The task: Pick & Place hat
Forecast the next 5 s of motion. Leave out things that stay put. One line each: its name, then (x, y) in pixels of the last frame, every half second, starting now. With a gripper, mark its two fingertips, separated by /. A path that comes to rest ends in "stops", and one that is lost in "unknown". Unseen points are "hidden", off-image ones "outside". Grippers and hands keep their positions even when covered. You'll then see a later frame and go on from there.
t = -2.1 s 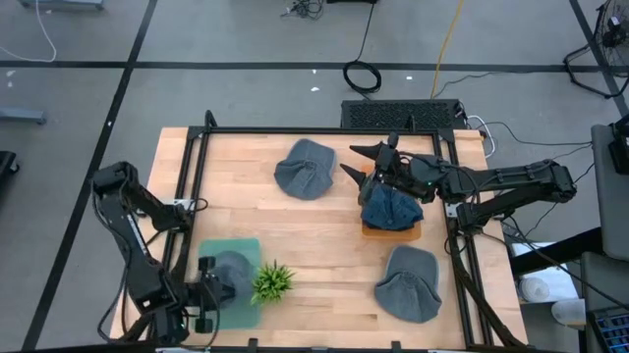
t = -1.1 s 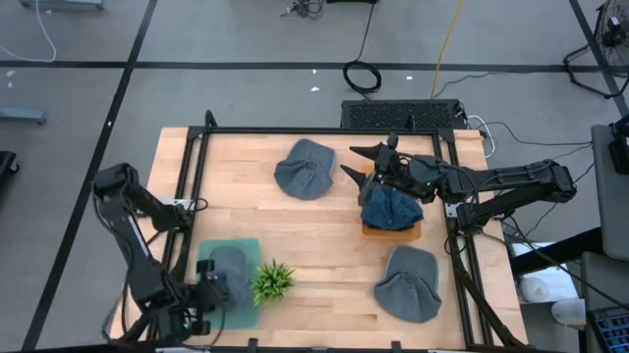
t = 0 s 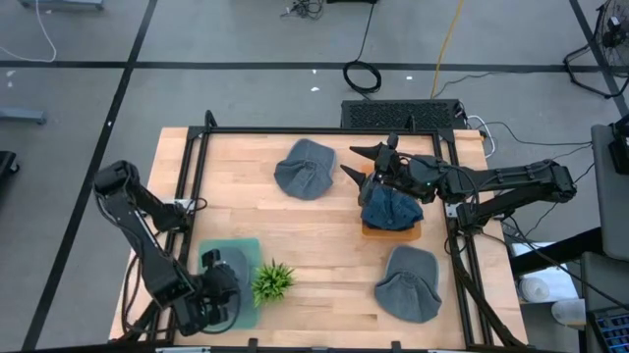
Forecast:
green plastic bin: (227, 283) (216, 282) stops
robot's left gripper: (237, 281)/(238, 290) (228, 280)/(229, 289) (229, 262)/(230, 270) (227, 218)/(235, 233) (235, 193)/(246, 216) (256, 188)/(264, 213) (256, 179)/(264, 202) (256, 177)/(264, 199) (257, 185)/(265, 206) (258, 193)/(265, 213) (257, 203)/(263, 222)
robot's right gripper: (341, 164)/(350, 148) (341, 163)/(350, 148) (340, 165)/(349, 150) (340, 166)/(348, 152) (338, 174)/(350, 152) (340, 176)/(351, 154) (343, 188)/(352, 165) (358, 211)/(367, 188) (370, 263)/(371, 236) (363, 282)/(358, 252) (360, 285)/(352, 258)

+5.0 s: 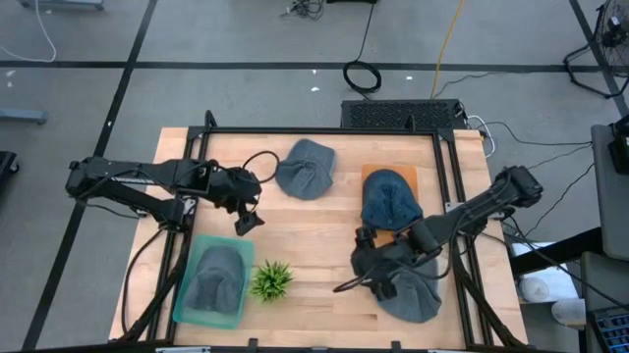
gray cap: (409, 284) (409, 284) (409, 284) (409, 284) (409, 284) (405, 285) (387, 289) (370, 293) (340, 241) (352, 188) (355, 161)
robot's left gripper: (257, 203)/(263, 222) (253, 211)/(258, 229) (252, 210)/(257, 229) (243, 212)/(250, 229) (243, 212)/(250, 230) (242, 212)/(251, 229) (242, 211)/(251, 229) (243, 207)/(252, 225) (246, 200)/(252, 220) (280, 173)/(284, 198) (297, 160)/(300, 189)
robot's right gripper: (360, 285)/(352, 258) (372, 290)/(362, 265) (383, 297)/(373, 274) (388, 298)/(376, 275) (399, 288)/(383, 269) (399, 271)/(385, 263) (398, 263)/(397, 263) (376, 262)/(376, 262) (361, 232)/(361, 232) (375, 176)/(375, 176) (367, 159)/(367, 159)

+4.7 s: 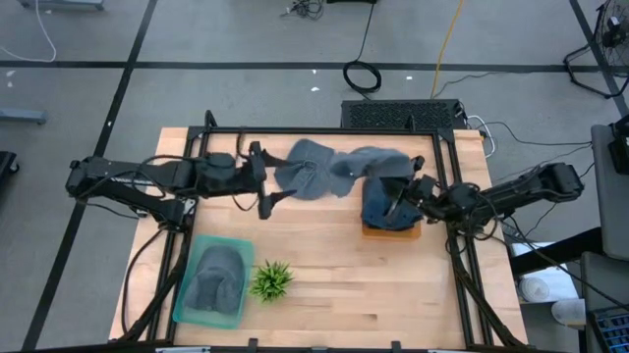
gray cap: (368, 167) (346, 157) (328, 171) (311, 184) (305, 188) (305, 188) (305, 190) (305, 193) (306, 194) (310, 189) (304, 177)
robot's left gripper: (292, 163)/(297, 190) (297, 157)/(301, 186) (291, 163)/(290, 193) (296, 165)/(298, 194) (296, 173)/(300, 200) (294, 183)/(295, 190) (291, 184)/(291, 185) (300, 182)/(300, 183) (302, 178)/(302, 179) (300, 172)/(301, 174) (290, 155)/(291, 156)
robot's right gripper: (377, 169)/(377, 169) (361, 159)/(361, 159) (353, 161)/(353, 161) (344, 174)/(344, 174) (337, 180)/(337, 180) (337, 179)/(337, 179) (337, 180)/(337, 180) (333, 186)/(336, 180) (328, 195)/(339, 173) (331, 189)/(345, 164) (348, 175)/(364, 152)

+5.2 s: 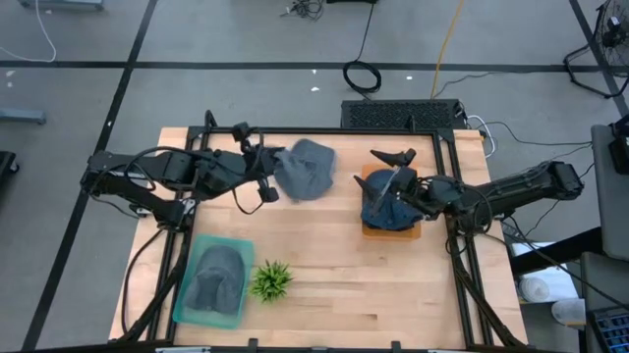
gray cap: (293, 172) (285, 157) (275, 192) (255, 214) (245, 229) (236, 247) (227, 265) (217, 283) (215, 286) stops
robot's left gripper: (285, 148)/(286, 149) (264, 137)/(265, 138) (253, 166)/(254, 167) (242, 187)/(242, 189) (236, 209)/(237, 210) (217, 241)/(218, 242) (191, 288)/(192, 289) (202, 278)/(202, 279) (198, 283)/(203, 294) (201, 258)/(213, 282) (207, 265)/(217, 286)

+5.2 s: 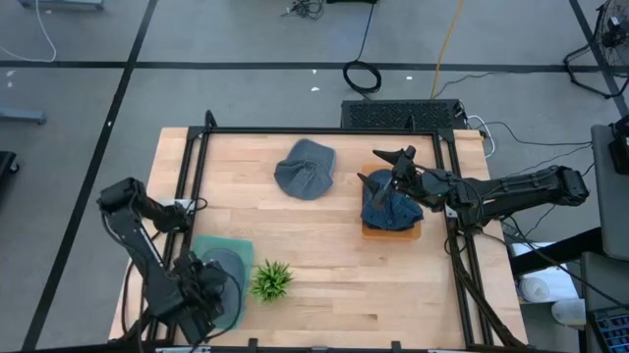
gray cap: (213, 289) (210, 277) stops
robot's left gripper: (203, 268)/(213, 286) (198, 252)/(208, 265) (202, 249)/(213, 263) (216, 225)/(227, 239) (240, 205)/(255, 227) (265, 180)/(278, 199) (273, 155)/(287, 172) (275, 136)/(289, 153) (277, 137)/(290, 154) stops
robot's right gripper: (357, 172)/(372, 152) (357, 173)/(372, 153) (357, 173)/(372, 153) (357, 174)/(372, 153) (354, 186)/(364, 162) (353, 186)/(362, 160) (344, 154)/(361, 130) (331, 115)/(351, 107) (332, 116)/(348, 120) (325, 136)/(343, 139) (323, 148)/(341, 151)

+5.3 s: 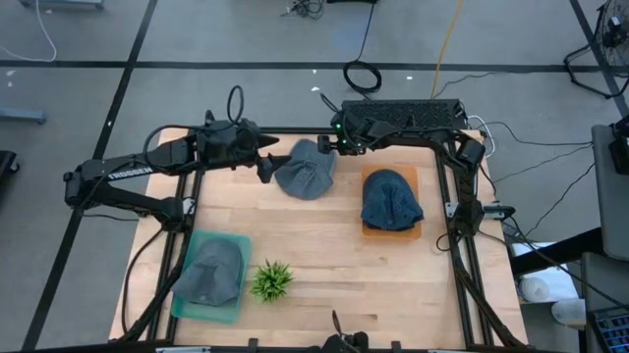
gray cap: (306, 170) (306, 170) (305, 170) (309, 166) (321, 155) (330, 154) (328, 188) (329, 217) (328, 220) (320, 196) (312, 172)
robot's left gripper: (278, 140)/(290, 157) (280, 139)/(292, 156) (281, 140)/(292, 158) (279, 146)/(289, 164) (282, 152)/(289, 171) (280, 147)/(285, 166) (282, 155)/(284, 174) (283, 166)/(280, 184) (287, 171)/(278, 197) (289, 152)/(292, 188) (288, 145)/(301, 181)
robot's right gripper: (319, 148)/(336, 150) (318, 157)/(335, 158) (321, 163)/(333, 163) (326, 161)/(326, 161) (330, 145)/(330, 145) (345, 136)/(345, 136) (348, 169)/(348, 169) (345, 196)/(345, 196) (358, 209)/(358, 209) (372, 151)/(372, 151) (366, 137)/(366, 137)

